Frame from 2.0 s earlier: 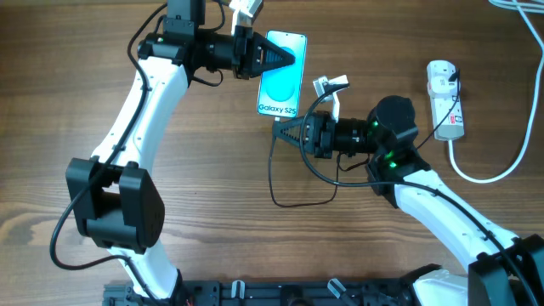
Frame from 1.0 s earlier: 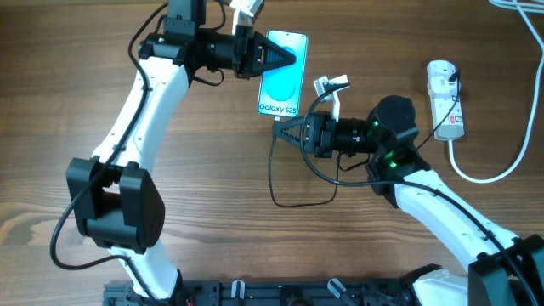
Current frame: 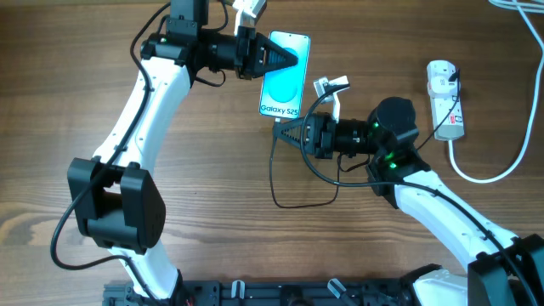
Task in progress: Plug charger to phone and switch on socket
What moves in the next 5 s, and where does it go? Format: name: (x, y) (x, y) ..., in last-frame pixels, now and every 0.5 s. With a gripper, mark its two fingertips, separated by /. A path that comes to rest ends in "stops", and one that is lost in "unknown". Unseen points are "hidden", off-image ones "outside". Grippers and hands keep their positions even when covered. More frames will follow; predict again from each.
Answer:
blue-screen Galaxy S25 phone: (285, 75) (285, 76) (285, 76) (285, 76) (285, 76) (286, 76) (287, 80) (286, 85) (285, 87) (285, 88) (286, 91)
black charger cable plug: (276, 129) (276, 130) (276, 131) (276, 131) (277, 132) (278, 131) (279, 135) (280, 139) (280, 141) stops
robot's left gripper: (295, 62)/(296, 61) (295, 62)/(296, 62) (295, 63)/(295, 63) (296, 64)/(296, 63) (296, 64)/(296, 63) (296, 62)/(296, 62) (299, 65)/(299, 65) (296, 75)/(296, 75) (295, 74)/(295, 73) (294, 77)/(294, 77) (295, 79)/(295, 79)
robot's right gripper: (275, 130)/(275, 130) (275, 131)/(275, 130) (275, 132)/(275, 131) (274, 132)/(275, 132) (274, 132)/(274, 132) (276, 130)/(276, 130) (279, 131)/(279, 131) (279, 140)/(279, 140) (279, 136)/(279, 136) (279, 140)/(279, 140) (282, 142)/(282, 142)

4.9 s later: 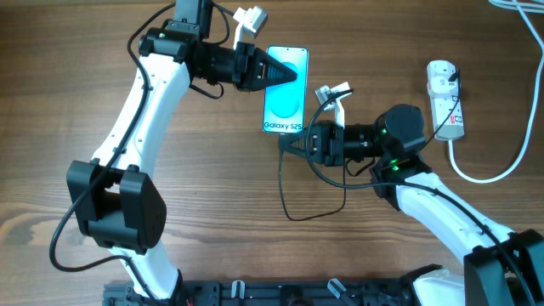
blue-screen Galaxy S25 phone: (286, 90) (289, 97) (295, 109) (275, 104) (264, 116) (265, 128) (266, 134) stops
black charger cable plug: (281, 143) (285, 149) (288, 160) (272, 152) (264, 158) (266, 165) (267, 169) stops
robot's left gripper: (295, 79)/(295, 78) (298, 85)/(298, 85) (305, 97)/(305, 96) (282, 91)/(283, 91) (268, 107)/(269, 107) (268, 119)/(269, 118) (271, 127)/(273, 126) (269, 129)/(275, 125) (268, 128)/(282, 120) (250, 124)/(271, 115) (220, 123)/(244, 114)
robot's right gripper: (281, 141)/(281, 141) (286, 139)/(286, 139) (295, 113)/(295, 112) (294, 116)/(296, 116) (294, 122)/(297, 123) (294, 126)/(297, 127) (294, 126)/(297, 127) (294, 126)/(297, 127) (294, 126)/(297, 127) (294, 126)/(297, 127) (294, 134)/(301, 136)

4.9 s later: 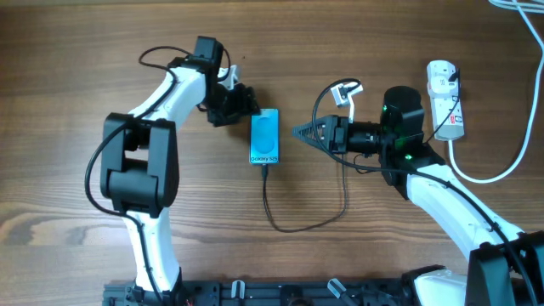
robot's left gripper: (235, 122)/(257, 114) (176, 80)/(217, 68) stops
robot's right gripper: (293, 133)/(299, 134) (300, 142)/(314, 145) (349, 115)/(392, 120) (491, 87)/(491, 87) (479, 87)/(479, 87) (466, 100)/(466, 100) (468, 96)/(468, 96) (465, 96)/(465, 97) (457, 96)/(457, 96) (455, 97)/(455, 98) (483, 121)/(483, 121)

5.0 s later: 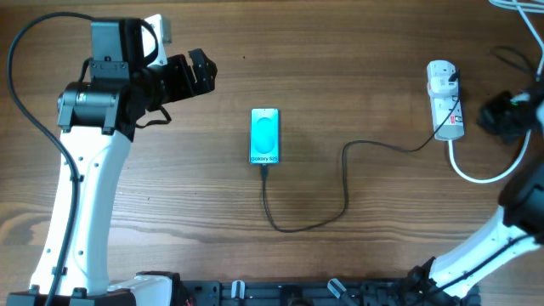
robot's left gripper: (173, 80)/(214, 68) (173, 80)/(214, 68) (173, 80)/(214, 68) (173, 80)/(215, 68) (172, 80)/(214, 68) (172, 80)/(214, 68) (173, 80)/(214, 68) (173, 80)/(214, 68) (172, 81)/(213, 69) (156, 119)/(199, 116) (168, 162)/(206, 164)
robot's right gripper: (483, 121)/(483, 121) (489, 62)/(490, 63) (380, 170)/(424, 177) (380, 134)/(427, 134) (364, 160)/(409, 139) (356, 181)/(398, 156) (356, 180)/(398, 155) stops

